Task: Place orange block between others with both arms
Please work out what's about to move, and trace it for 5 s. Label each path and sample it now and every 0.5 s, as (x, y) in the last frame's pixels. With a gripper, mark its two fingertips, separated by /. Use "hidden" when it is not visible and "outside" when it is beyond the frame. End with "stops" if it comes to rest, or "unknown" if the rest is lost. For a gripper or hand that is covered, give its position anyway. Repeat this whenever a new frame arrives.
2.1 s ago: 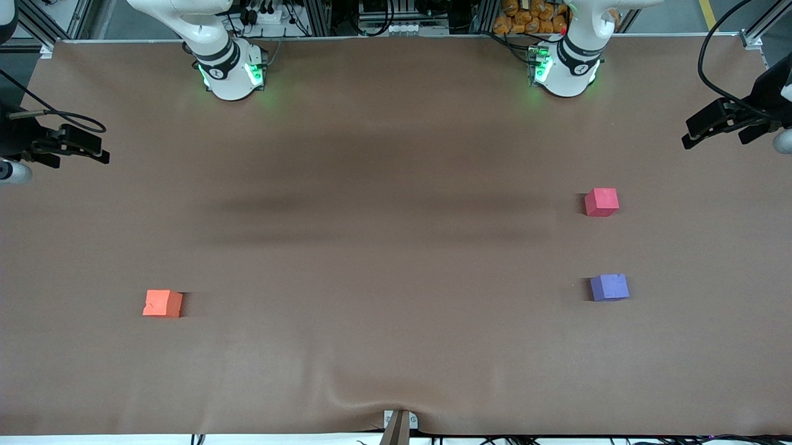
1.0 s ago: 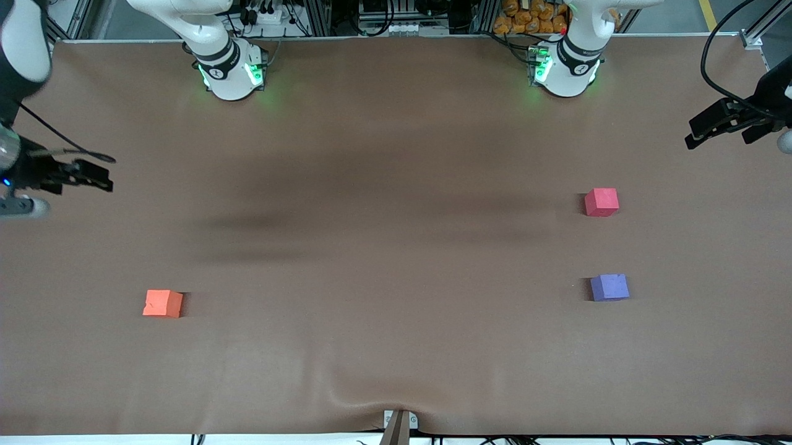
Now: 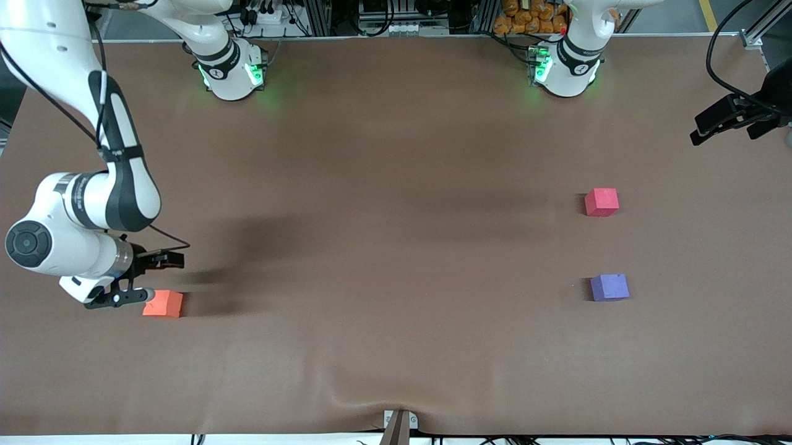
orange block: (163, 303) (163, 303) (165, 303) (218, 296) (271, 290) (324, 276) (377, 237) (393, 228) stops
robot's left gripper: (695, 141)/(747, 135) (695, 140)/(747, 134) (694, 140)/(746, 134) (689, 143)/(741, 137) (689, 144)/(741, 138) (690, 144)/(742, 138) (679, 150)/(731, 145) (646, 160)/(697, 159) (606, 181)/(656, 184) (574, 190)/(623, 194) (531, 192)/(577, 194)
robot's right gripper: (144, 270)/(180, 264) (139, 294)/(174, 288) (139, 303)/(173, 298) (154, 296)/(175, 292) (218, 304)/(235, 294) (317, 272)/(334, 263) (365, 239)/(383, 234) (383, 226)/(401, 223) (387, 220)/(406, 220) (377, 227)/(409, 229) (357, 244)/(391, 250)

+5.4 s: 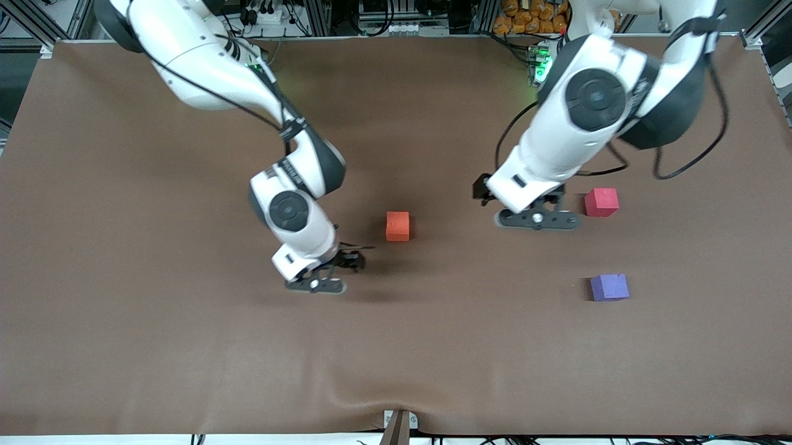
robot's left gripper: (484, 202)/(528, 204) (442, 212)/(483, 216) (422, 219)/(461, 222) (397, 215)/(435, 218) (391, 214)/(427, 216) (377, 202)/(410, 201) (373, 210)/(405, 208) (377, 212)/(408, 211) (381, 218)/(413, 219) (380, 225)/(411, 227) (383, 231)/(404, 232)
robot's right gripper: (320, 267)/(354, 269) (288, 280)/(322, 278) (251, 294)/(285, 292) (181, 294)/(220, 289) (119, 258)/(160, 255) (75, 206)/(122, 205) (50, 187)/(99, 188) (32, 170)/(83, 172) (33, 171)/(84, 172) (37, 164)/(83, 165) (35, 164)/(85, 164)

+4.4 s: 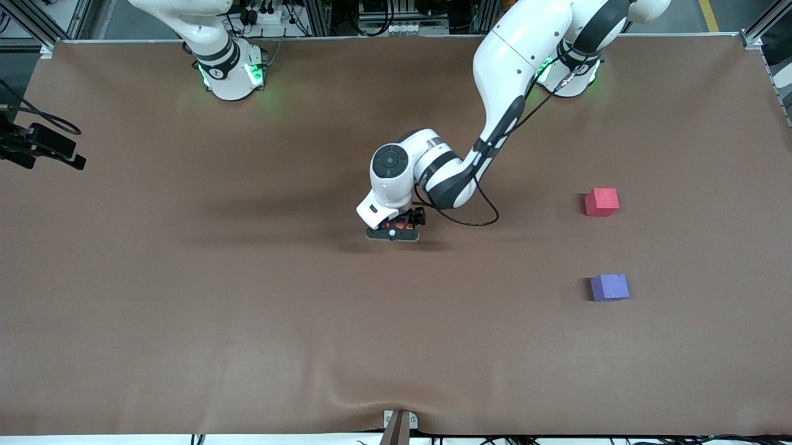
orange block: (397, 226) (397, 226) (419, 226) (489, 224) (546, 222) (580, 222) (609, 224) (614, 230) (609, 240) (607, 243) (604, 246)
robot's left gripper: (380, 223)/(412, 225) (381, 230)/(407, 231) (385, 234)/(405, 235) (461, 234)/(483, 235) (539, 226)/(560, 227) (580, 225)/(601, 227) (600, 227)/(621, 229) (607, 235)/(626, 235) (600, 244)/(619, 244) (597, 248)/(616, 247) (595, 251)/(613, 250)

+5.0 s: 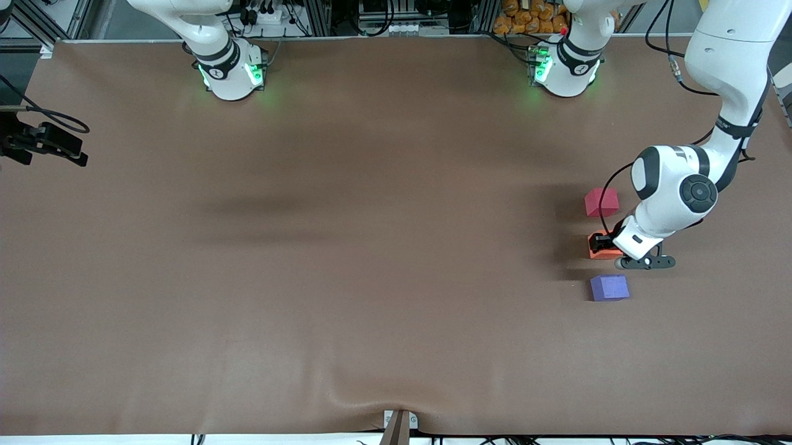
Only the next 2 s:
robot's left gripper: (595, 251)/(613, 251) (594, 255)/(617, 254) (616, 244)/(653, 243) (652, 200)/(701, 200) (675, 159)/(732, 159)

